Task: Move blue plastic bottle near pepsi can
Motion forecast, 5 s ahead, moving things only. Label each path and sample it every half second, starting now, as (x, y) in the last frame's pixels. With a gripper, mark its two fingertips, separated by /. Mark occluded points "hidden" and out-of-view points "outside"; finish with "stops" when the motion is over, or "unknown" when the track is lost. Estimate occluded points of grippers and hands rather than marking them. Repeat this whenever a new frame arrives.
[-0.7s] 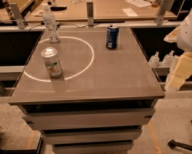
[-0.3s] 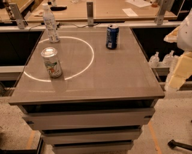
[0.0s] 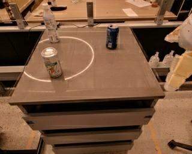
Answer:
robot gripper with yellow fingers: (166, 88)/(165, 38) (164, 87)/(165, 42) (156, 85)/(163, 43) (146, 83)/(158, 42) (135, 82)/(154, 42) (128, 75)/(155, 41) (123, 71)/(153, 40) (116, 66)/(146, 38) (100, 57)/(132, 33) (85, 48)/(116, 25) (69, 42)/(98, 20)

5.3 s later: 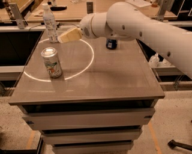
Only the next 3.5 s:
robot gripper with yellow fingers: (59, 39)/(85, 18) (44, 35)/(69, 14) (40, 34)/(61, 13) (36, 33)/(57, 12) (31, 32)/(52, 12) (31, 29)/(51, 11) (37, 24)/(57, 10) (41, 21)/(61, 10)

